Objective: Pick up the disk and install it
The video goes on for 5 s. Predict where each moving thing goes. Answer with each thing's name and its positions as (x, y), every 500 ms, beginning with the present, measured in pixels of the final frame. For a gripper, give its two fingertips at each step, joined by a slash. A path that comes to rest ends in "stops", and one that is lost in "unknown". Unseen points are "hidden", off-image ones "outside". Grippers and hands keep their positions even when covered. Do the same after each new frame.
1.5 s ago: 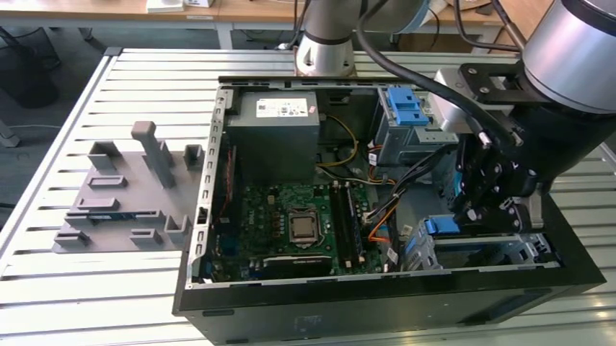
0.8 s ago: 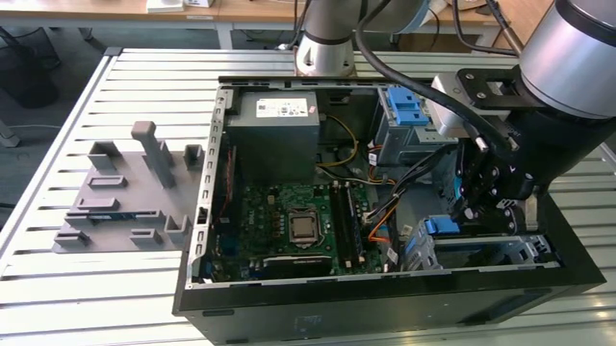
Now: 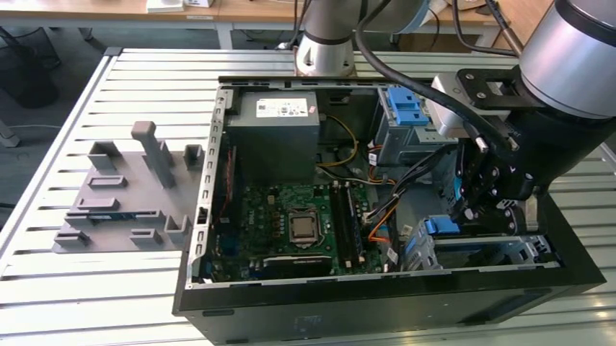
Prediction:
gripper: (461, 218)/(461, 218) (461, 218)/(461, 218) (462, 218)/(463, 218) (472, 217)/(472, 218) (479, 217)/(479, 217) (480, 217)/(480, 217) (484, 214)/(484, 215) (486, 210)/(487, 210) (487, 207)/(487, 208) (488, 204)/(488, 204) (491, 201)/(491, 202)

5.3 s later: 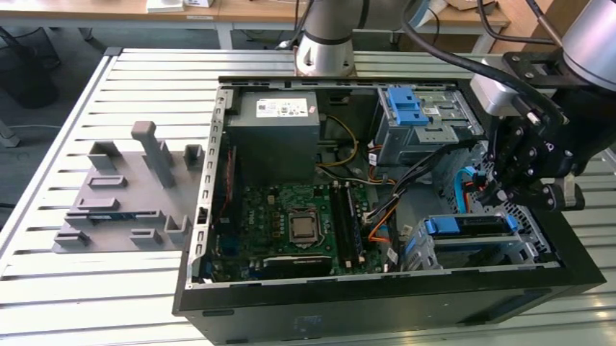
gripper: (492, 200)/(492, 201) (492, 198)/(492, 198) (493, 196)/(493, 197) (493, 193)/(494, 196) (492, 191)/(495, 197) (490, 188)/(496, 199) (490, 187)/(495, 198) (489, 188)/(494, 198) (489, 189)/(494, 199) (490, 192)/(493, 197) (492, 194)/(494, 198)

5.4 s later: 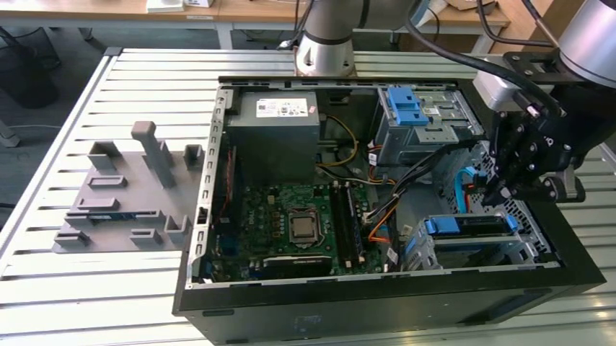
gripper: (494, 195)/(496, 199) (495, 198)/(497, 203) (495, 201)/(497, 206) (494, 202)/(496, 206) (494, 204)/(496, 208) (494, 207)/(496, 211) (494, 208)/(496, 213) stops

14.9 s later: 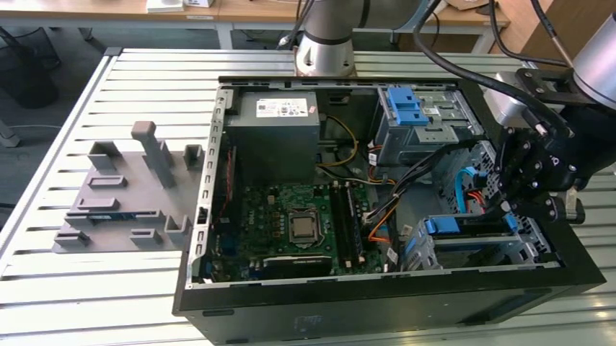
gripper: (496, 211)/(496, 212) (496, 211)/(496, 212) (496, 211)/(496, 212) (495, 211)/(495, 212) (489, 212)/(489, 212) (491, 208)/(492, 209) (493, 206)/(493, 206) (486, 206)/(486, 207) (482, 206)/(482, 206) (485, 201)/(485, 201) (490, 195)/(490, 195)

